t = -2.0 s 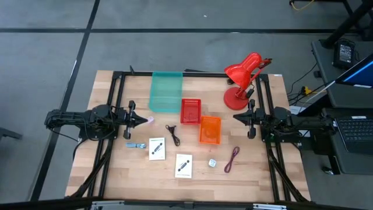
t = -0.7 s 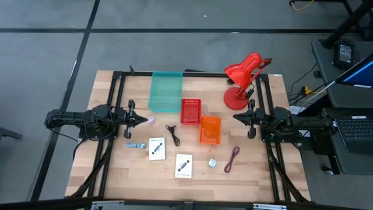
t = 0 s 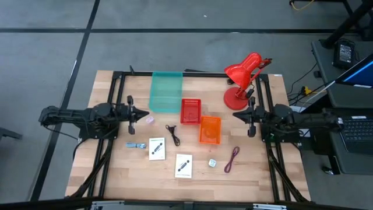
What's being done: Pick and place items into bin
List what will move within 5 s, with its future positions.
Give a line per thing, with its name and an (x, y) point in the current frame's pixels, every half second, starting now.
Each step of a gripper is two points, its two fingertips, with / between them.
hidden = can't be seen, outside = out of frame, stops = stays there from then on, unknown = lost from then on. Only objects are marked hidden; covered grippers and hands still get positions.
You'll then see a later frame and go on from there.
robot's left gripper: (150, 113)/(150, 113) (155, 114)/(155, 114) (155, 113)/(155, 114) (155, 124)/(155, 124) (148, 125)/(148, 125) (145, 122)/(148, 126) (146, 122)/(149, 127) (148, 122)/(152, 127) (149, 120)/(153, 124) stops
robot's right gripper: (233, 114)/(233, 114) (227, 112)/(227, 112) (227, 106)/(227, 106) stops

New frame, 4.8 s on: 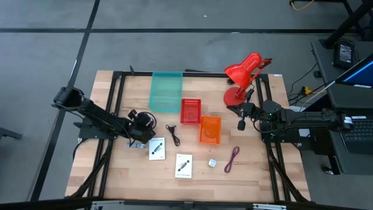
small pink block: (150, 120) hidden (152, 122) (155, 123) (158, 124) (168, 123) (178, 124) (181, 124) stops
robot's left gripper: (149, 118)/(153, 122) (152, 120)/(155, 124) (151, 123)/(153, 126) (155, 122)/(156, 126) (160, 122)/(161, 127) (169, 122)/(170, 126) (180, 122)/(180, 127) stops
robot's right gripper: (227, 106)/(227, 106) (227, 106)/(227, 106) (227, 106)/(227, 106) (227, 106)/(227, 106) (227, 105)/(227, 105) (224, 112)/(224, 111) (219, 125)/(219, 119) (205, 129)/(205, 123) (190, 131)/(189, 125) (183, 130)/(183, 124) (183, 128)/(183, 124)

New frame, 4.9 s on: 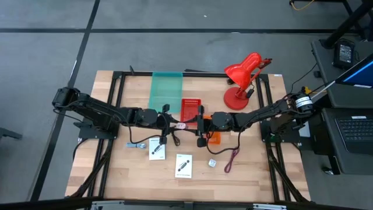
small pink block: (181, 126) (181, 126) (181, 126) (181, 126) (183, 125) (187, 124) (191, 123) (197, 123) (203, 123) (206, 124) (208, 125)
robot's left gripper: (182, 124)/(181, 129) (182, 124)/(181, 129) (182, 124)/(182, 129) (182, 123)/(182, 130) (176, 126)/(175, 133) (168, 125)/(168, 127) (165, 127)/(165, 127) (166, 124)/(166, 124) (166, 121)/(166, 121) stops
robot's right gripper: (183, 128)/(183, 123) (184, 130)/(184, 124) (184, 129)/(184, 124) (184, 128)/(184, 125) (185, 128)/(185, 125) (190, 127)/(190, 124) (192, 125)/(192, 122) (198, 122)/(198, 119) (206, 125)/(207, 122) (210, 126)/(212, 124) (210, 128)/(212, 126)

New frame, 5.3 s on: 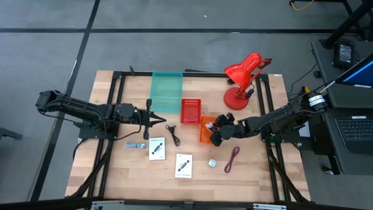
robot's right gripper: (209, 129)/(212, 125) (208, 129)/(210, 125) (208, 139)/(209, 135) (217, 140)/(217, 138) (230, 145)/(229, 144) (233, 155)/(231, 151) (234, 160)/(232, 154) (233, 161)/(231, 156) (232, 161)/(231, 157) (231, 160)/(231, 160) (230, 161)/(230, 161)

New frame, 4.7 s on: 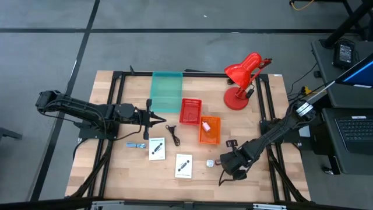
maroon coiled cable: (227, 162) (228, 162) (220, 160) (213, 154) (207, 147) (202, 138) (197, 129) (192, 118) (193, 112) (194, 107) (192, 109)
robot's left gripper: (166, 120)/(166, 121) (166, 120)/(166, 121) (166, 122)/(166, 122) (166, 124)/(166, 124) (166, 127)/(166, 127) (165, 130)/(165, 131) (166, 126)/(166, 126) stops
robot's right gripper: (230, 162)/(230, 162) (231, 162)/(231, 162) (220, 162)/(220, 162) (213, 156)/(213, 156) (205, 144)/(205, 144) (200, 137)/(200, 137) (197, 129)/(197, 129) (193, 117)/(193, 117) (195, 111)/(195, 111) (194, 108)/(194, 108) (192, 110)/(192, 110)

